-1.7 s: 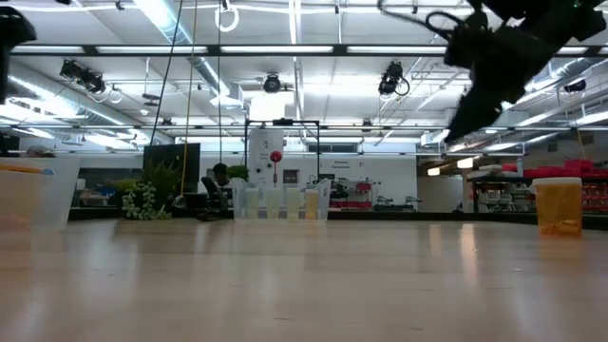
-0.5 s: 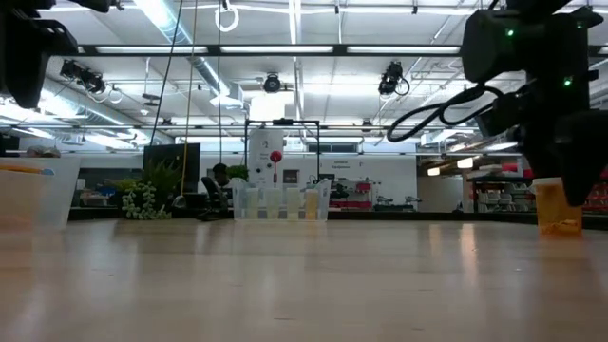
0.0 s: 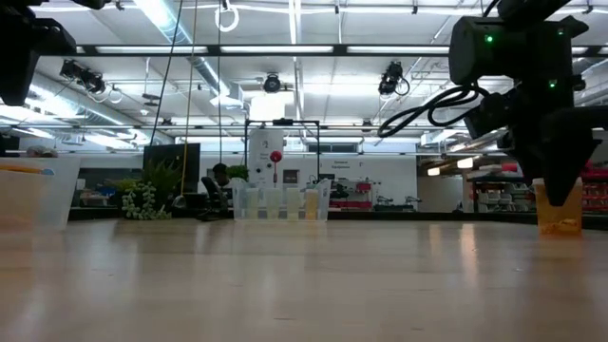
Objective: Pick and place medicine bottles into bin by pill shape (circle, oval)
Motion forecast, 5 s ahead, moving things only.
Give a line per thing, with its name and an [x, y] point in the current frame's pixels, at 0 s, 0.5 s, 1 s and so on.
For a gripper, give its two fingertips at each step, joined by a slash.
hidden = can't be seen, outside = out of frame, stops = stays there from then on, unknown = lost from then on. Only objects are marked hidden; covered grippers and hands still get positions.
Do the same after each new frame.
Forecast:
amber pill bottle with white cap: [559, 206] [507, 178] [409, 172] [343, 197] [331, 204] stops
robot's left gripper: [13, 105]/outside [18, 105]/outside [27, 105]/outside [31, 106]/outside [32, 106]/outside [32, 106]/outside [32, 106]/outside [31, 106]/outside [27, 106]/outside stops
robot's right gripper: [560, 206]/[543, 204] [512, 176]/[500, 179] [406, 165]/[398, 167] [333, 194]/[325, 195] [319, 203]/[311, 204] [317, 215]/[308, 216] [316, 214]/[307, 216] [317, 213]/[306, 215] [318, 212]/[305, 215] [318, 212]/[304, 215] [303, 192]/[290, 196]

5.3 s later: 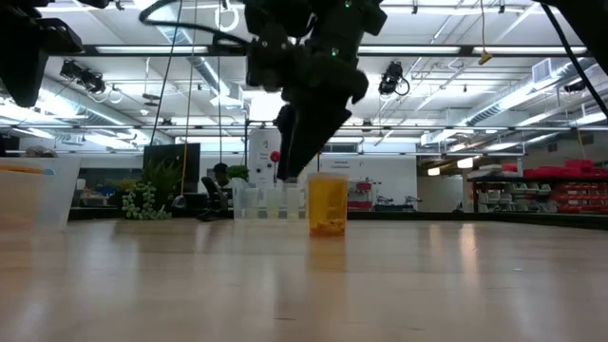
amber pill bottle with white cap: [328, 205] [328, 205] [328, 205] [322, 205] [311, 204] [293, 204] [278, 204] [272, 203] [263, 203] [254, 203] [250, 202]
robot's left gripper: [25, 106]/outside [22, 107]/outside [19, 107]/outside [16, 106]/outside [15, 106]/outside [16, 105]/outside [16, 105]/outside [22, 104]/outside [24, 104]/outside [37, 100]/[2, 78] [114, 96]/[97, 75]
robot's right gripper: [293, 172]/[282, 179] [298, 104]/[290, 116] [352, 167]/[346, 164] [349, 194]/[347, 193] [337, 187]/[336, 189] [324, 211]/[325, 209] [297, 216]/[302, 215] [290, 208]/[294, 209] [288, 205]/[291, 206] [275, 189]/[276, 190] [298, 202]/[298, 202]

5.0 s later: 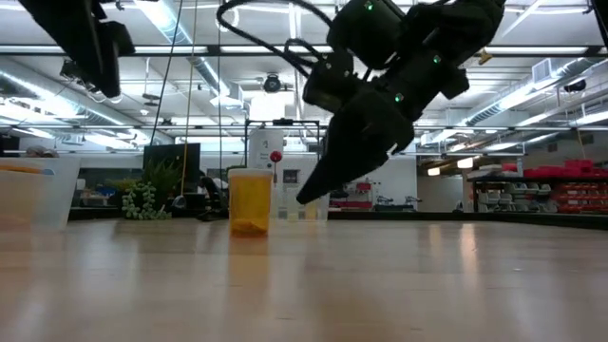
robot's left gripper: [114, 96]/[97, 75] [161, 111]/[152, 95] [192, 113]/[190, 96] [256, 81]/[252, 68] [275, 117]/[274, 106] [284, 128]/[285, 118] [292, 141]/[293, 131] [282, 148]/[280, 139] [279, 168]/[278, 162] [274, 190]/[266, 190] [265, 199]/[258, 201]
robot's right gripper: [298, 202]/[298, 202] [327, 160]/[327, 161] [361, 142]/[359, 143] [381, 143]/[379, 144] [379, 149]/[378, 149] [384, 138]/[383, 139] [386, 141]/[386, 141] [394, 150]/[393, 150] [409, 135]/[408, 136] [417, 129]/[416, 130] [417, 128]/[415, 129]

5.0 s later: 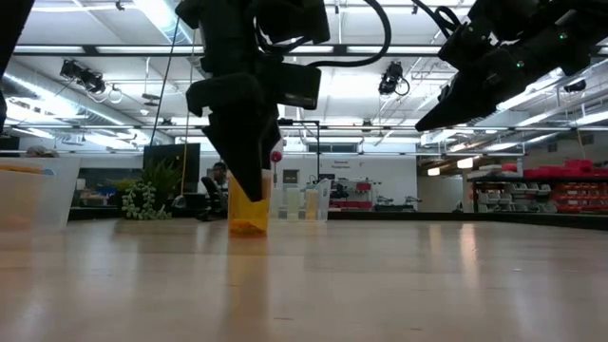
amber pill bottle with white cap: [249, 202] [225, 180] [201, 157] [169, 124] [135, 87] [96, 70] [50, 82] [9, 107] hidden hidden hidden
robot's left gripper: [265, 199]/[258, 201] [258, 199]/[254, 198] [222, 166]/[213, 161] [175, 118]/[158, 114] [149, 89]/[128, 90] [128, 66]/[105, 67] [81, 81]/[59, 79] [21, 106]/outside outside outside outside

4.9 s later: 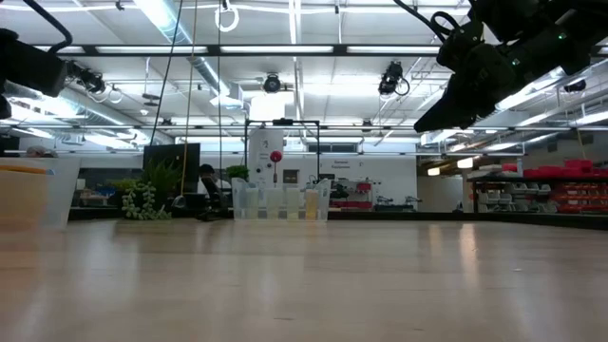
robot's left gripper: outside outside outside outside outside [83, 132]/[77, 131] [183, 99]/[180, 97] [212, 109]/[211, 109] [200, 105]/[199, 105] [172, 93]/[172, 93] [157, 85]/[157, 85]
robot's right gripper: [415, 129]/[414, 130] [415, 128]/[414, 130] [415, 128]/[414, 130] [415, 128]/[414, 130] [415, 128]/[414, 130] [414, 122]/[413, 125] [412, 100]/[410, 102] [423, 86]/[420, 88] [448, 81]/[445, 84] [466, 80]/[463, 83] [471, 71]/[468, 74]

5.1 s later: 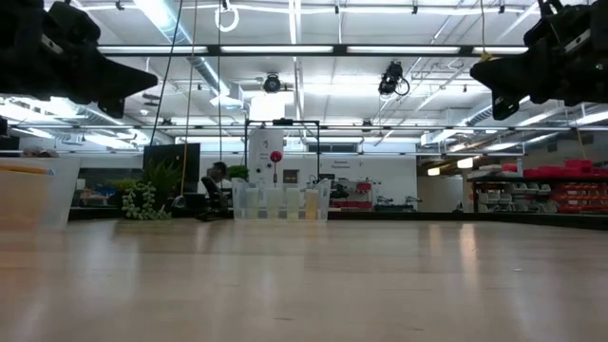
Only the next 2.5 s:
robot's right gripper: [471, 71]/[468, 75] [463, 83]/[461, 86] stops

